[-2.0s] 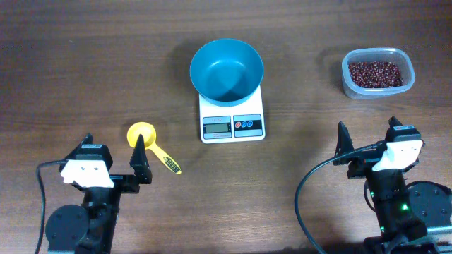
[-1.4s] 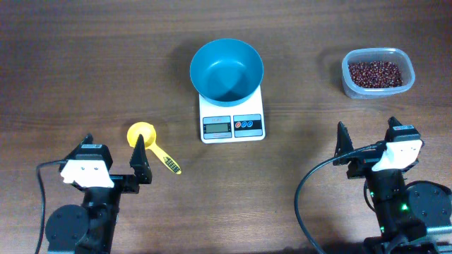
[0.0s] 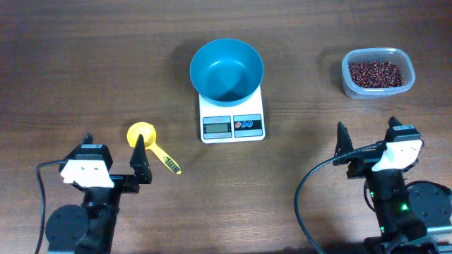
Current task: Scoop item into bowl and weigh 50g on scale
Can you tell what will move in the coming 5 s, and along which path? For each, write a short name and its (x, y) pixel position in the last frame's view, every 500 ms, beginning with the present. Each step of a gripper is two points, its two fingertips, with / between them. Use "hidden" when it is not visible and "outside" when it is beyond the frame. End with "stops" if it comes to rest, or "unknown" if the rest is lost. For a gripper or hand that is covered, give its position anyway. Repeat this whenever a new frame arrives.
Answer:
yellow measuring scoop: (150, 145) (150, 145) (150, 145) (150, 145) (150, 145) (150, 145) (150, 145) (150, 146) (150, 145) (135, 176) (156, 242)
robot's left gripper: (92, 135)/(140, 136) (92, 135)/(140, 136) (59, 113)/(117, 113) (82, 101)/(134, 97) (104, 133)/(148, 125) (109, 145)/(147, 122) (114, 151)/(148, 126) (126, 144)/(146, 130) (135, 144)/(140, 140) (115, 184)/(115, 183) (126, 205)/(130, 188)

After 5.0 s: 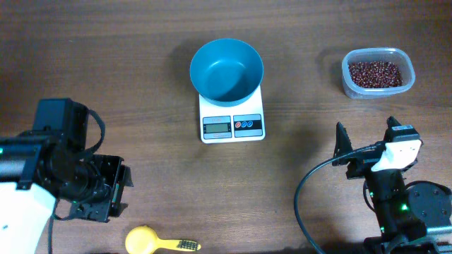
yellow measuring scoop: (156, 242) (157, 241) (165, 220) (173, 210) (180, 207) (187, 203) (126, 179) (73, 155) hidden (79, 164) (81, 161)
robot's left gripper: (126, 205)/(130, 188) outside/(152, 216) (140, 250)/(157, 222) (139, 199)/(153, 176) (176, 202)/(188, 178) (163, 203)/(186, 184) (111, 195)/(140, 183) (48, 139)/(76, 140) (65, 135)/(105, 135) (51, 190)/(83, 151) (62, 185)/(78, 157)
robot's right gripper: (340, 124)/(388, 119) (340, 124)/(388, 119) (340, 124)/(388, 119) (340, 124)/(388, 119) (337, 125)/(384, 119) (335, 123)/(374, 125) stops

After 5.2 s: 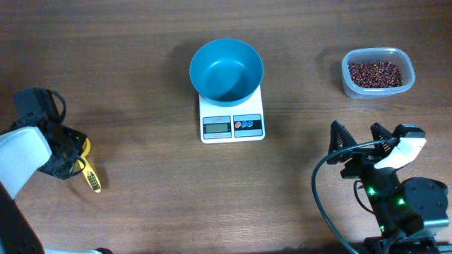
yellow measuring scoop: (82, 160) (141, 198) (163, 189) (181, 177) (174, 166) (170, 149) (160, 133) (155, 126) (157, 121) stops
robot's left gripper: (72, 159)/(72, 159) (139, 208)/(139, 208) (169, 200)/(169, 200) (177, 194)/(177, 194) (166, 182)/(166, 182) (164, 166)/(164, 166) (154, 143)/(154, 143) (156, 135)/(156, 135) stops
robot's right gripper: (335, 123)/(373, 125) (338, 122)/(376, 126) (292, 188)/(287, 172) (295, 123)/(287, 129) (287, 31)/(289, 48) (252, 124)/(281, 125) (182, 130)/(203, 134) (157, 123)/(171, 124) (158, 128)/(163, 128) stops

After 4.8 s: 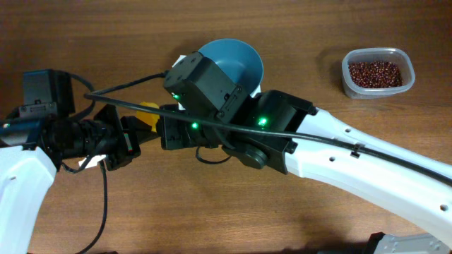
yellow measuring scoop: (157, 120) (157, 120) (186, 138) (264, 137) (341, 135) (379, 135) (402, 112) (401, 55) (350, 52) (348, 52) (349, 44)
robot's left gripper: (159, 133)/(159, 133) (158, 133)/(158, 133) (158, 160)/(150, 118) (133, 167)/(142, 122) (132, 167)/(142, 122) (132, 167)/(142, 122) (129, 135)/(129, 135) (173, 91)/(173, 91) (229, 136)/(229, 136) (239, 124)/(239, 124) (244, 122)/(244, 122)
robot's right gripper: (158, 127)/(161, 127) (160, 126)/(160, 126) (186, 142)/(186, 142) (346, 179)/(346, 179) (410, 182)/(410, 181) (393, 157)/(393, 157) (395, 158)/(395, 158) (404, 42)/(404, 43) (348, 65)/(348, 65) (350, 53)/(350, 53) (351, 47)/(351, 47)

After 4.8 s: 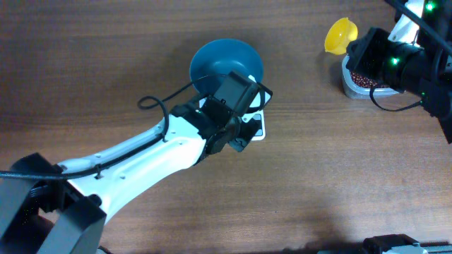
yellow measuring scoop: (350, 42) (349, 47) (349, 54) (349, 54) (349, 54) (337, 64) (325, 74) (326, 77) (321, 77) stops
robot's left gripper: (244, 121)/(244, 121) (227, 124)/(227, 124) (170, 69)/(170, 69) (188, 70)/(188, 70) (186, 71)/(186, 71) (190, 97)/(190, 97) (130, 86)/(130, 86) (220, 54)/(220, 54) (204, 72)/(204, 72) stops
robot's right gripper: (351, 47)/(351, 47) (351, 47)/(352, 47) (351, 60)/(351, 60) (351, 60)/(351, 60) (351, 60)/(351, 60) (351, 60)/(351, 60) (310, 81)/(310, 81) (329, 78)/(329, 78) stops

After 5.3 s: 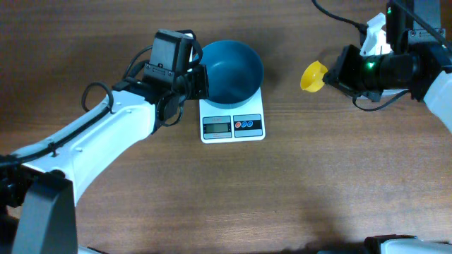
yellow measuring scoop: (321, 77) (323, 76) (325, 75) (325, 73) (325, 73) (325, 76) (325, 78) (326, 78) (328, 68) (331, 56) (333, 49)
robot's left gripper: (196, 74)/(196, 74) (173, 99)/(173, 99) (226, 130)/(226, 130) (238, 127)/(238, 127) (239, 128)/(239, 128) (240, 125)/(240, 125) (243, 122)/(243, 122) (234, 109)/(234, 109) (126, 110)/(180, 120) (148, 107)/(189, 135) (138, 108)/(173, 143)
robot's right gripper: (326, 78)/(326, 78) (328, 77)/(328, 77) (328, 77)/(329, 77) (329, 75)/(329, 75) (329, 73)/(329, 73) (329, 78)/(329, 78) (329, 80)/(329, 80) (329, 79)/(329, 79) (334, 77)/(334, 77) (335, 53)/(335, 53) (335, 51)/(335, 51)

